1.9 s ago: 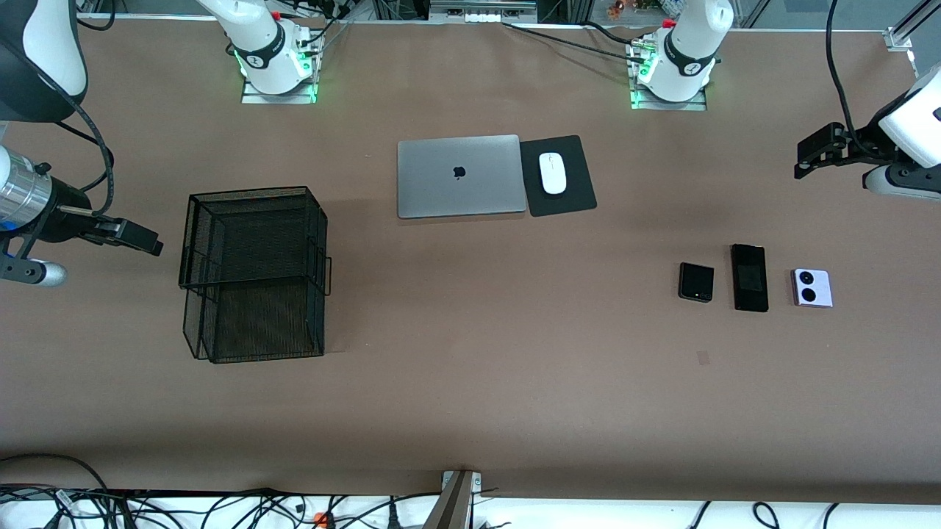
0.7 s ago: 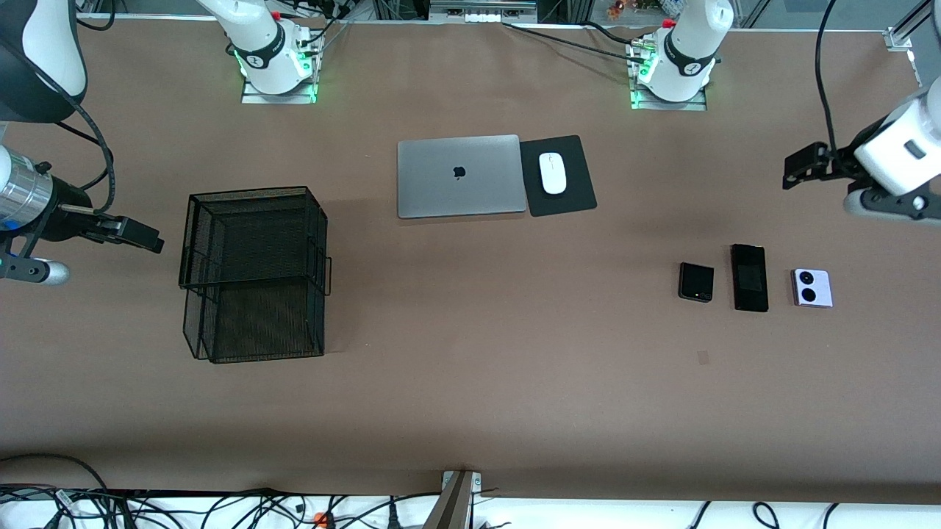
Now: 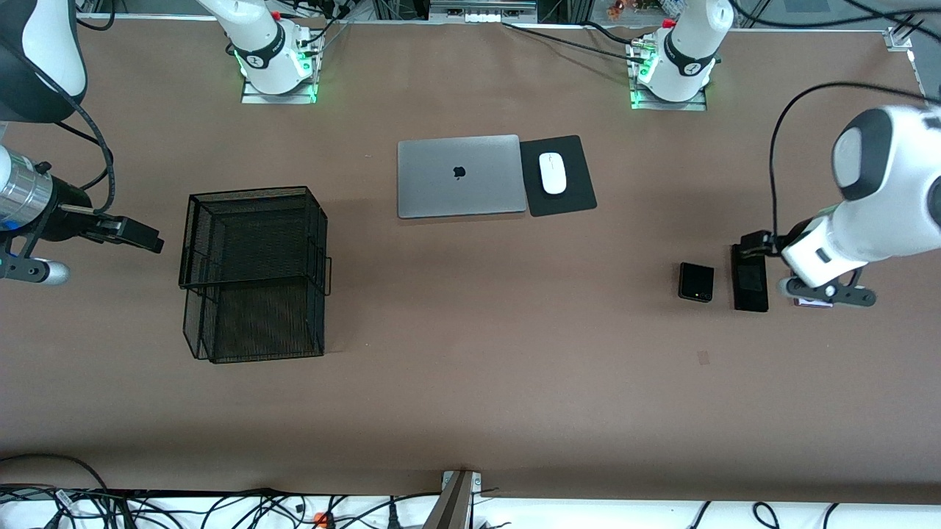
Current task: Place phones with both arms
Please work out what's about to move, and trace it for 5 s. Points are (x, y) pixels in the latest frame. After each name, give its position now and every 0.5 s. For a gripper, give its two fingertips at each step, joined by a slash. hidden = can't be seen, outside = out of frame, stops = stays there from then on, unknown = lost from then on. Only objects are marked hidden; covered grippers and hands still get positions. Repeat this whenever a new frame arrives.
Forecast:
robot's left gripper: (744, 252)/(793, 260) (704, 279)/(745, 287) (677, 284)/(715, 292) (674, 282)/(711, 290) (674, 281)/(712, 289) (676, 283)/(711, 290) (679, 284)/(710, 290) (667, 291)/(699, 297) (588, 296)/(621, 297) (509, 292)/(542, 289) (464, 295)/(496, 290)

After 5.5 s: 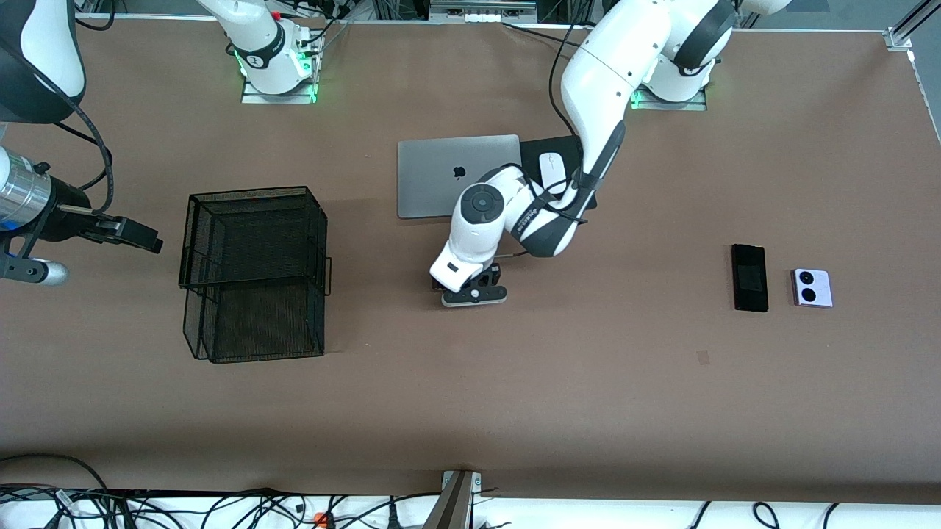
robot's left gripper: (445, 290)/(476, 288) (440, 285)/(475, 284) (462, 299)/(501, 296) (559, 305)/(605, 307) (644, 301)/(690, 310) (711, 290)/(756, 305) (736, 293)/(780, 308) (748, 287)/(792, 301) (741, 287)/(783, 300) (749, 280)/(789, 291) (741, 278)/(780, 286)
robot's right gripper: (106, 238)/(157, 248) (97, 239)/(149, 248) (94, 239)/(146, 248) (95, 239)/(146, 247) (209, 252)/(257, 255) (344, 284)/(390, 288) (427, 290)/(468, 292) (435, 291)/(474, 292) (442, 285)/(480, 284) stops

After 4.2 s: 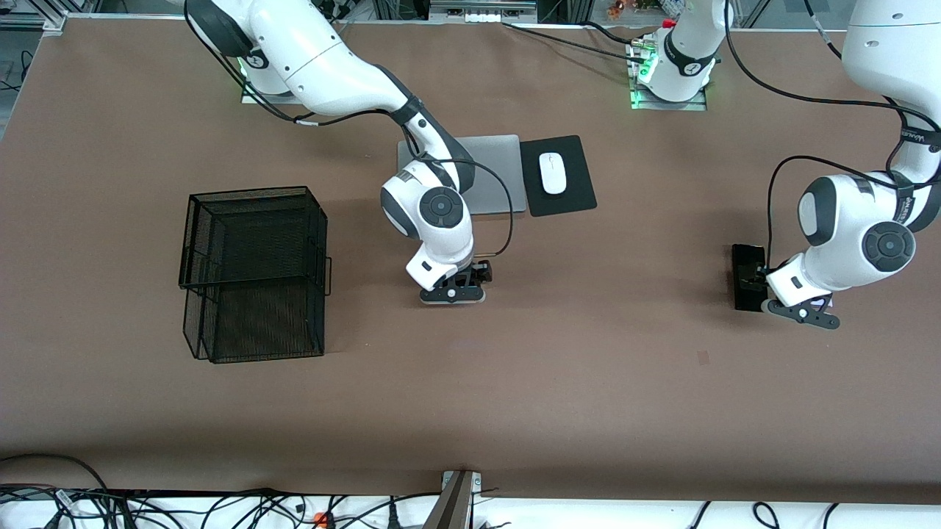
small black folded phone: hidden hidden hidden hidden hidden (200, 248) (205, 246) (210, 244) (215, 242) (221, 239) (222, 238)
long black smartphone: (750, 278) (750, 278) (750, 278) (750, 278) (750, 278) (750, 278) (749, 283) (748, 289) (747, 294) (663, 295) (559, 287)
robot's left gripper: (745, 283)/(786, 294) (744, 281)/(785, 291) (740, 276)/(779, 283) (735, 276)/(773, 280) (730, 278)/(767, 280) (729, 279)/(766, 281) (732, 280)/(762, 281) (732, 282)/(762, 281) (729, 295)/(761, 293) (651, 301)/(684, 296) (544, 291)/(577, 285)
robot's right gripper: (439, 285)/(477, 284) (437, 282)/(474, 282) (440, 282)/(471, 281) (412, 291)/(444, 293) (273, 278)/(314, 287) (184, 242)/(224, 248) (207, 237)/(243, 238) (206, 236)/(242, 236) (193, 236)/(235, 238) (177, 246)/(222, 248) (181, 249)/(228, 253)

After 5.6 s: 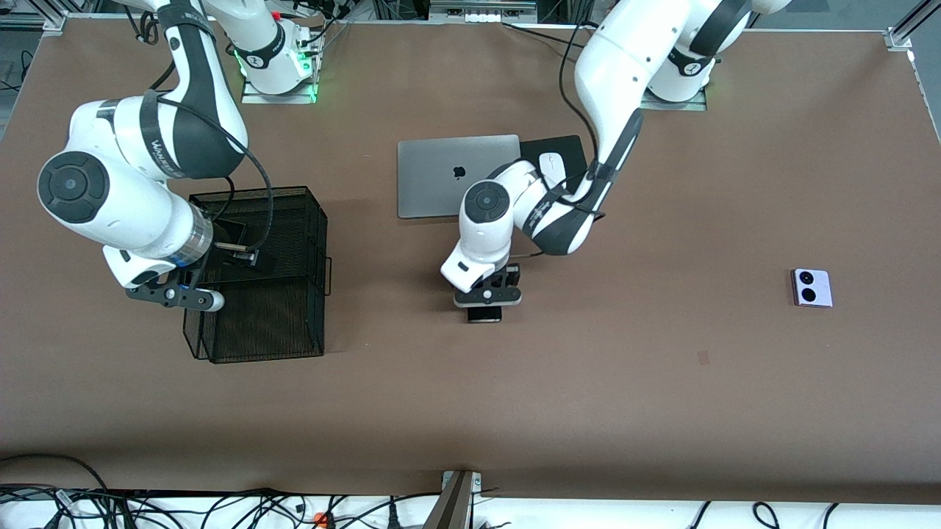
long black smartphone: (484, 288) (482, 304) stops
robot's left gripper: (466, 290)/(498, 288) (465, 305)/(497, 303) (472, 312)/(512, 307) (580, 319)/(625, 320) (701, 325)/(748, 335) (777, 315)/(823, 324) (801, 298)/(844, 307) (808, 289)/(849, 296) (797, 287)/(836, 293) stops
robot's right gripper: (220, 262)/(267, 270) (222, 263)/(268, 271) (221, 262)/(268, 271) (268, 265)/(314, 271) (376, 287)/(420, 292) (448, 310)/(489, 308) (461, 309)/(500, 305) (460, 310)/(498, 306) (462, 308)/(500, 303) stops

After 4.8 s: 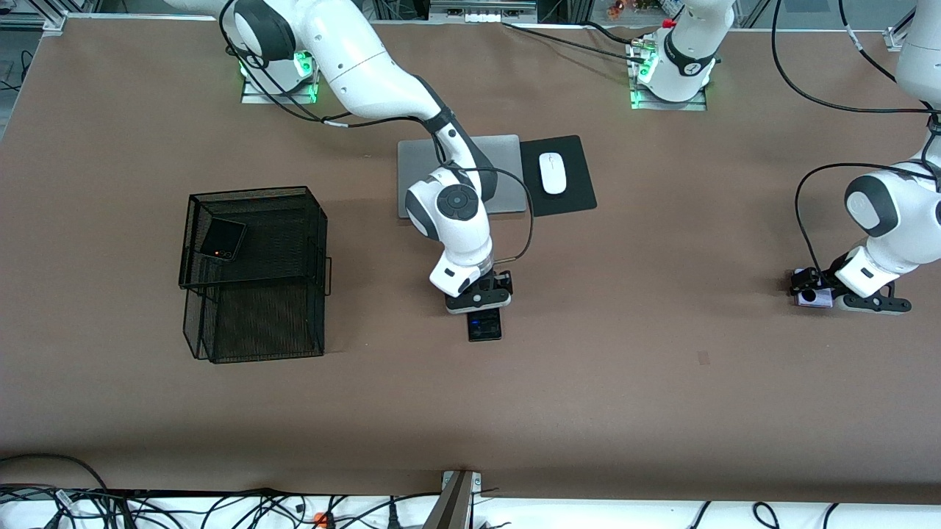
long black smartphone: (482, 306) (481, 309) (410, 311) (343, 271) (275, 228) (260, 212) (264, 217) (266, 226) (268, 231) stops
lilac folded phone: (812, 288) (812, 288) (812, 288) (812, 288) (813, 288) (812, 289) (806, 292) (778, 297) (726, 295) (668, 290) (610, 285)
robot's left gripper: (793, 292)/(832, 296) (795, 294)/(833, 296) (796, 294)/(834, 296) (793, 297)/(830, 298) (796, 298)/(828, 298) (796, 299)/(828, 298) (789, 301)/(821, 299) (767, 308)/(799, 303) (717, 313)/(749, 306) (687, 314)/(720, 305) (604, 302)/(637, 291)
robot's right gripper: (466, 307)/(499, 302) (465, 308)/(496, 303) (394, 303)/(432, 304) (259, 272)/(302, 275) (244, 224)/(282, 226) (249, 210)/(285, 210) (249, 215)/(285, 214) (252, 226)/(286, 226) (258, 235)/(292, 235) (254, 238)/(295, 238) (234, 258)/(278, 258)

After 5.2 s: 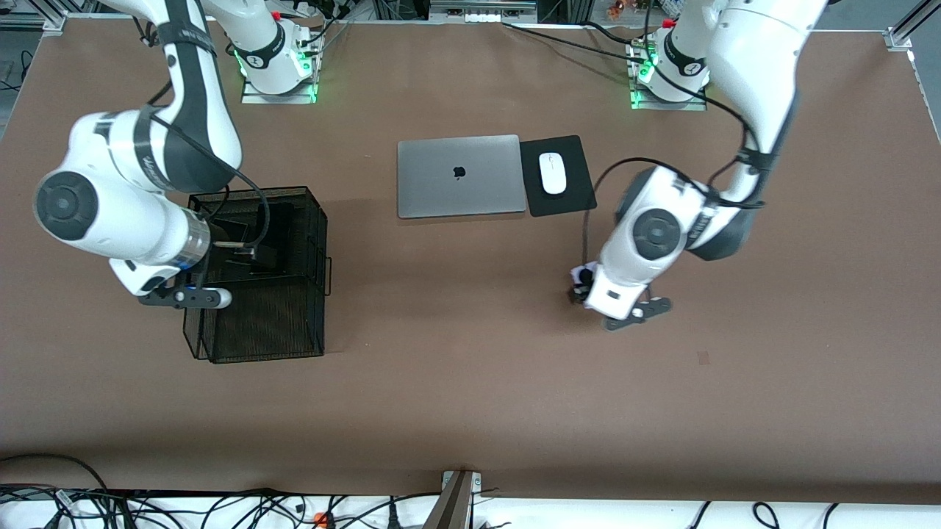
lilac folded phone: (591, 284) hidden hidden hidden hidden (466, 287) (466, 287) (466, 287) (466, 287) hidden hidden
robot's left gripper: (578, 298)/(611, 287) (501, 291)/(534, 284) (453, 297)/(487, 296) (449, 294)/(482, 296) (446, 296)/(484, 298) (482, 308)/(523, 307) (574, 312)/(620, 310) (695, 295)/(750, 296) (772, 247)/(836, 245) (772, 211)/(838, 211) (750, 216)/(809, 217)
robot's right gripper: (224, 260)/(270, 262) (190, 265)/(237, 272) (182, 264)/(228, 271) (181, 263)/(228, 270) (182, 263)/(228, 270) (184, 263)/(231, 271) (293, 272)/(341, 278) (418, 292)/(460, 296) (445, 291)/(485, 293) stops

